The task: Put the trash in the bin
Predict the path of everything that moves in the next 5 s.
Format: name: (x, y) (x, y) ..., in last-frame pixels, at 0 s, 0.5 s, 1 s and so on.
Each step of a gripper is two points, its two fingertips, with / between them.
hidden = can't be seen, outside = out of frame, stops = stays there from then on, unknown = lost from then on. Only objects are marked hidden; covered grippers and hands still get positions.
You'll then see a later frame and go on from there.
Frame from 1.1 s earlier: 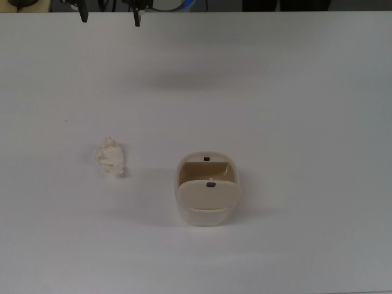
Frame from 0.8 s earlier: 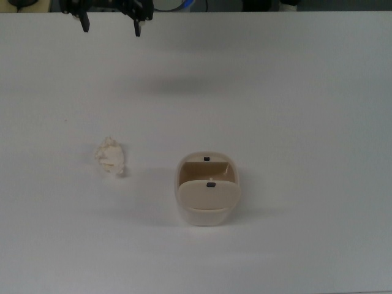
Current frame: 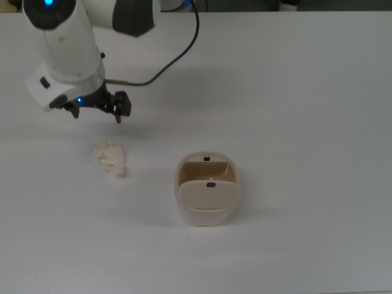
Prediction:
crumpled white tissue: (110, 157) (110, 157) (110, 156) (117, 158) (146, 156) (178, 160) (210, 190) stops
gripper: (81, 117)/(119, 121) (89, 138)/(119, 140) (102, 144)/(116, 145) (111, 146)/(112, 146) (139, 136)/(140, 136) (178, 133)/(179, 133) (203, 159)/(219, 155) (167, 114)/(207, 107) (118, 35)/(167, 39) (124, 37)/(172, 41) (123, 16)/(172, 21)

